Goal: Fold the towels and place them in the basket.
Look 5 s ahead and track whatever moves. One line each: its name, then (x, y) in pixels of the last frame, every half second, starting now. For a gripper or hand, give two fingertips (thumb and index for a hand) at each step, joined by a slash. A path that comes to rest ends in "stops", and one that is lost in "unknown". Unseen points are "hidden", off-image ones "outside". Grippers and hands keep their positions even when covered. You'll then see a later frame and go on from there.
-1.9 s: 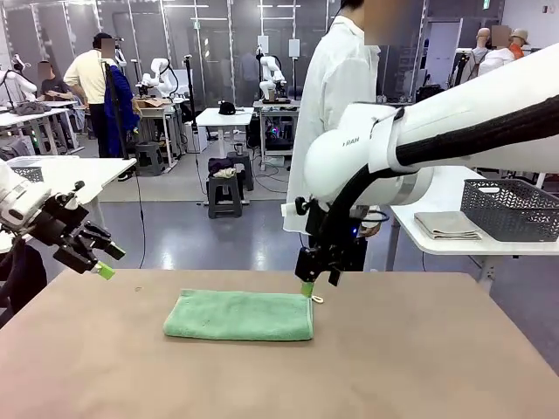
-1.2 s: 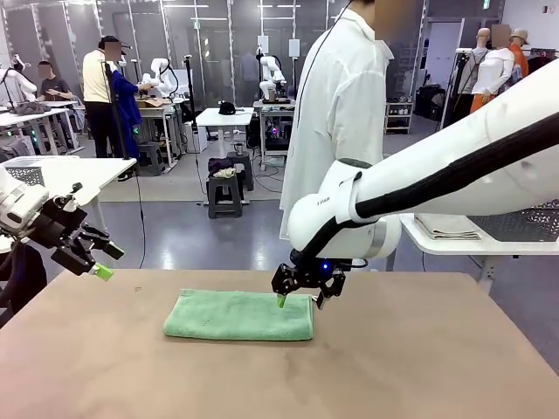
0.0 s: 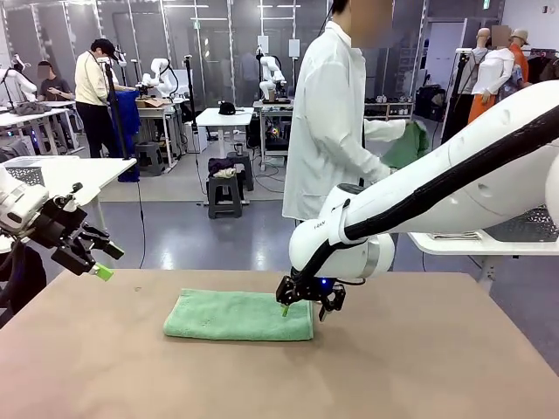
light green towel: (240, 315) (240, 315) (240, 315) (241, 315) (249, 315) (270, 315) (290, 315) (282, 314) (266, 312) (260, 312) (259, 312)
dark green towel: (404, 150) (394, 153) (390, 157) (392, 157) (395, 156) (401, 153) (406, 151) hidden hidden hidden hidden
hand on the left: (398, 172)/(402, 177) (414, 137)/(417, 142) (412, 134)/(415, 138) (417, 127)/(421, 132) (424, 130)/(428, 135) (432, 131)/(437, 136) (441, 132)/(445, 138) outside outside outside outside
robot's right gripper: (319, 319)/(285, 313) (314, 319)/(287, 314) (310, 319)/(293, 317) (304, 318)/(303, 318) (303, 318)/(301, 318) (332, 311)/(330, 311) (352, 307)/(350, 307) (335, 287)/(333, 287) (274, 292)/(272, 292) (241, 299)/(240, 299) (242, 305)/(227, 304)

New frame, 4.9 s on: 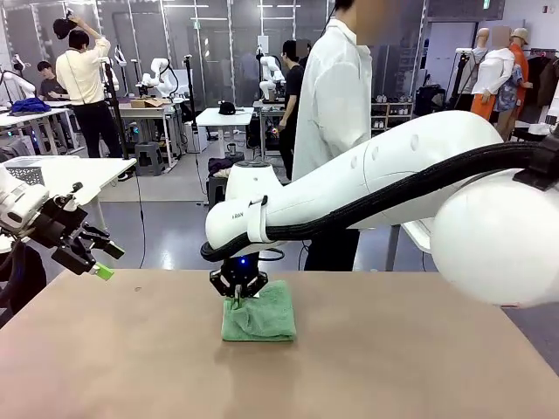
hand on the left: outside outside outside (444, 187)/(448, 195) (436, 191)/(438, 199) (408, 187)/(407, 196) outside outside outside outside outside
robot's right gripper: (240, 306)/(232, 305) (246, 300)/(220, 297) (290, 282)/(261, 277) (308, 283)/(278, 276) (306, 283)/(276, 276) (306, 283)/(276, 276) (306, 295)/(277, 289) (303, 308)/(274, 300) (297, 316)/(270, 308) (282, 317)/(272, 313) (280, 315)/(277, 314)

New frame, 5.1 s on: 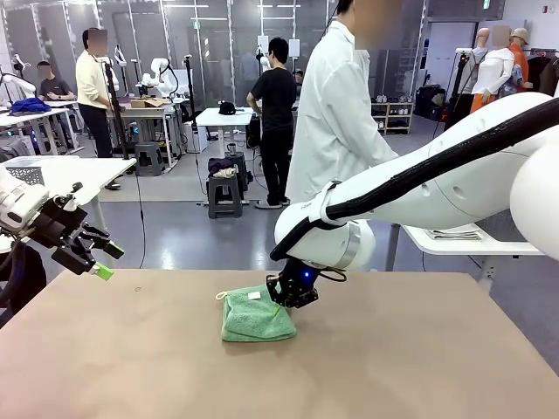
light green towel: (259, 313) (265, 315) (345, 305) (406, 299) (434, 299) (438, 300) stops
dark green towel: hidden hidden hidden (411, 188) (427, 190) (443, 209) (446, 216) stops
hand on the left: outside outside outside (427, 177)/(418, 186) (447, 176)/(441, 186) outside (468, 223)/(464, 230) (457, 227)/(452, 235) (416, 231)/(411, 237) (358, 235)/(352, 242) (365, 234)/(359, 242)
robot's right gripper: (280, 314)/(277, 313) (281, 315)/(278, 314) (361, 302)/(359, 301) (424, 300)/(422, 299) (460, 297)/(451, 295) (473, 289)/(445, 283) (469, 251)/(441, 245) (480, 232)/(447, 225) (492, 232)/(457, 224) stops

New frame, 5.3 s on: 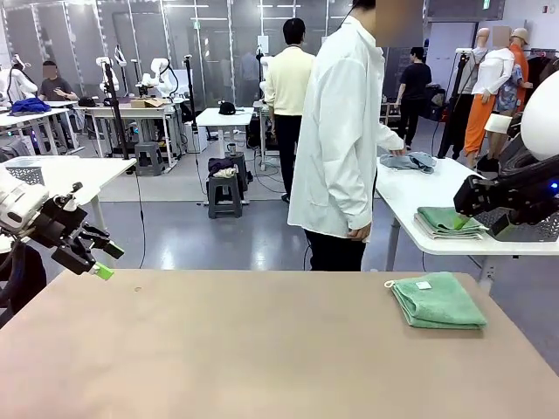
light blue towel: (402, 162) (372, 176) (341, 190) (301, 202) (247, 210) (239, 243) (245, 293) (253, 359) (251, 347) stops
hand on the left: (369, 233)/(362, 240) (359, 202)/(354, 209) (349, 170)/(346, 178) (309, 156)/(305, 164) (223, 168)/(215, 174) (188, 163)/(179, 173) (182, 196)/(175, 210) (198, 294)/(197, 306) (199, 286)/(197, 298) (202, 258)/(191, 264) (212, 254)/(206, 260)
hand on the right: (396, 155)/(405, 155) (376, 152)/(383, 156) (355, 149)/(360, 157) (329, 156)/(332, 166) (294, 177)/(295, 185) (316, 170)/(314, 181) (333, 199)/(332, 213) (323, 295)/(325, 306) (316, 288)/(321, 297) (324, 255)/(339, 259) (326, 230)/(335, 237)
robot's left gripper: (109, 276)/(121, 256) (109, 276)/(121, 256) (109, 276)/(121, 256) (109, 276)/(121, 256) (109, 276)/(121, 256) (109, 276)/(121, 256) (109, 276)/(121, 256) (109, 276)/(121, 256) (109, 276)/(121, 256) (110, 276)/(121, 255) (145, 275)/(157, 245)
robot's right gripper: (491, 232)/(456, 225) (491, 232)/(456, 225) (491, 232)/(456, 225) (491, 232)/(456, 225) (491, 232)/(456, 225) (491, 232)/(456, 225) (491, 232)/(456, 225) (491, 232)/(456, 225) (491, 232)/(456, 225) (491, 232)/(456, 225) (421, 242)/(390, 246)

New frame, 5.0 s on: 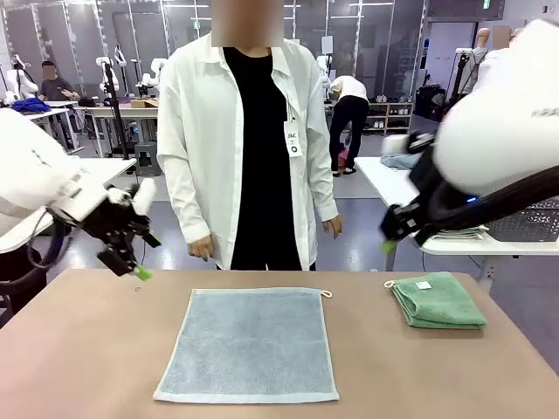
gray-blue towel: (402, 161) hidden hidden hidden (402, 161) (393, 165) (390, 169) (391, 168) (393, 168) (393, 169) (386, 179)
hand on the left: (212, 254)/(206, 260) (242, 257)/(234, 264) (275, 253)/(265, 260) (310, 237)/(301, 244) (346, 221)/(337, 228) (385, 184)/(380, 192) (405, 158)/(402, 166) (407, 143)/(407, 150) (412, 140)/(412, 147) (419, 146)/(417, 155) (407, 170)/(404, 177)
hand on the right: (326, 230)/(335, 237) (331, 209)/(338, 214) (342, 189)/(347, 193) (362, 174)/(369, 175) (383, 158)/(390, 158) (384, 143)/(391, 144) (391, 138)/(399, 140) (396, 135)/(404, 137) (397, 127)/(406, 131) (399, 124)/(406, 130) outside
robot's left gripper: (145, 275)/(157, 245) (164, 324)/(180, 289) (159, 332)/(176, 295) (156, 348)/(174, 310) (145, 382)/(163, 341) (151, 402)/(168, 360) (151, 417)/(169, 375) outside/(168, 382) (161, 406)/(168, 389) (165, 394)/(167, 391) (165, 393)/(166, 392)
robot's right gripper: (421, 242)/(390, 246) (342, 306)/(327, 329) (339, 312)/(326, 336) (339, 326)/(331, 354) (343, 365)/(343, 399) (335, 379)/(340, 414) (335, 392)/outside (333, 395)/outside (331, 398)/(331, 404) (330, 396)/(330, 396) (329, 400)/(329, 400)

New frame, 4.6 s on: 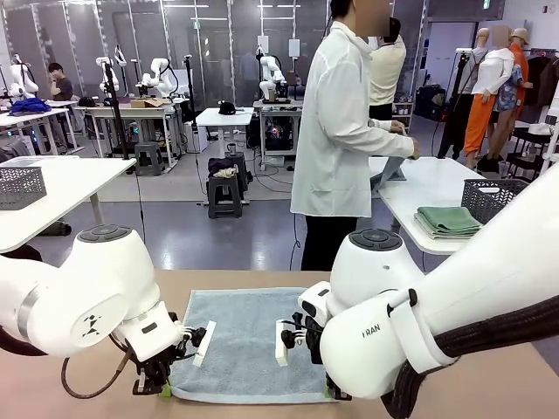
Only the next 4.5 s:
light blue towel: (251, 347) (251, 347) (251, 347) (251, 347) (251, 347) (251, 347) (251, 346) (252, 344) (252, 337) (252, 333)
gray-blue towel: (390, 169) (385, 182) (404, 172) (413, 170) (418, 182) (415, 188) (410, 187) (405, 186) (410, 185) (412, 185)
hand on the left: (418, 150)/(417, 159) (404, 175)/(401, 182) (447, 156)/(442, 163) (454, 154)/(450, 162) (434, 177)/(429, 187) (410, 192)/(403, 200) (398, 188)/(392, 196) (409, 176)/(403, 183) (430, 180)/(423, 188) (443, 182)/(435, 190)
hand on the right: (398, 126)/(405, 133) outside outside outside outside outside outside (369, 182)/(374, 187) outside outside
robot's left gripper: (165, 393)/(166, 391) (165, 393)/(166, 391) (165, 393)/(166, 391) (165, 393)/(166, 391) (165, 393)/(166, 391) (165, 393)/(166, 391) (165, 393)/(166, 391) (170, 379)/(171, 378) (173, 348)/(173, 347) (173, 348)/(173, 346)
robot's right gripper: (330, 397)/(330, 397) (328, 399)/(329, 403) (330, 398)/(332, 416) (331, 394)/(333, 412) (333, 395)/(334, 409) (332, 399)/(332, 401) (332, 398)/(333, 401) (330, 385)/(331, 387) (322, 354)/(323, 356) (323, 350)/(323, 353)

